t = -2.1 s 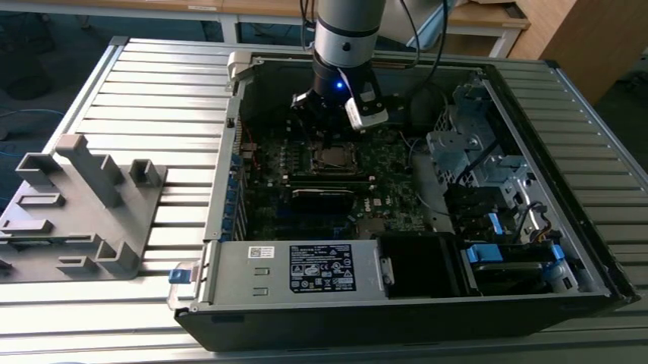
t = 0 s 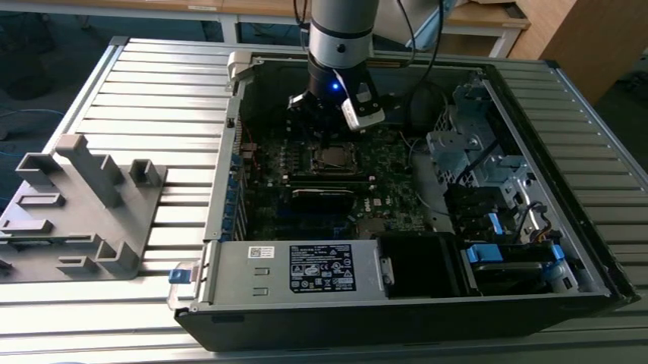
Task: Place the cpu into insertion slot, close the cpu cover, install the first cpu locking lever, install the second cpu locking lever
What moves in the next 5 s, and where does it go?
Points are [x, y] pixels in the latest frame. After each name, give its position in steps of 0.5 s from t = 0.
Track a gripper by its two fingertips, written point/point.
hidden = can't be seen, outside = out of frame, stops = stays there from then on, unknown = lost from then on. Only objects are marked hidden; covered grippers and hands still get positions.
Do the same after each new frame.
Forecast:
gripper: [329, 145]/[328, 145] [325, 147]/[325, 147] [323, 148]/[323, 148] [323, 149]/[323, 149] [323, 151]/[323, 151] stops

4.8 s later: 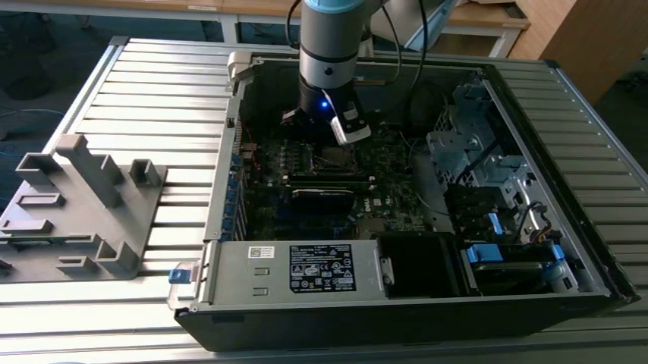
gripper: [321, 156]/[321, 156] [321, 156]/[321, 156] [321, 154]/[321, 153] [322, 150]/[321, 150] [322, 146]/[321, 146] [323, 146]/[323, 146] [331, 146]/[330, 146] [337, 146]/[337, 146] stops

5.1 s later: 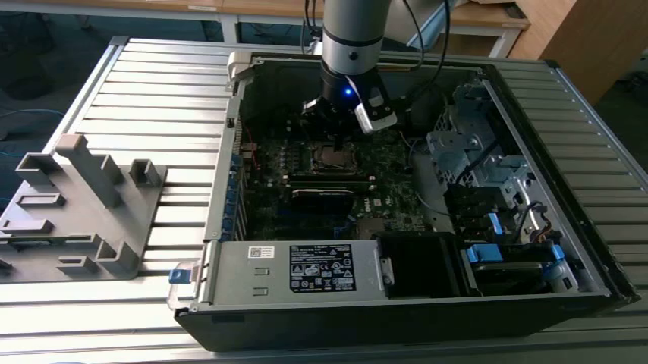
gripper: [341, 147]/[340, 147] [341, 147]/[340, 147] [340, 147]/[340, 147] [340, 147]/[339, 147] [340, 147]/[339, 147] [340, 145]/[340, 145] [340, 143]/[340, 143] [340, 143]/[340, 143] [338, 143]/[338, 143] [331, 143]/[331, 143] [328, 143]/[327, 143]

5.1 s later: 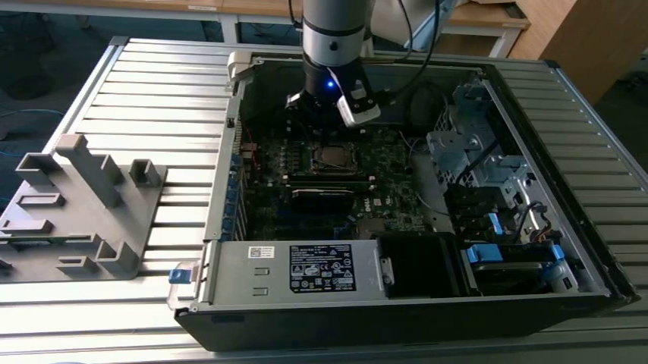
gripper: [328, 143]/[327, 143] [328, 140]/[328, 140] [328, 137]/[328, 137] [327, 137]/[327, 137] [322, 137]/[321, 137] [320, 137]/[319, 137] [317, 137]/[317, 137] [310, 137]/[310, 137] [306, 138]/[305, 138] stops

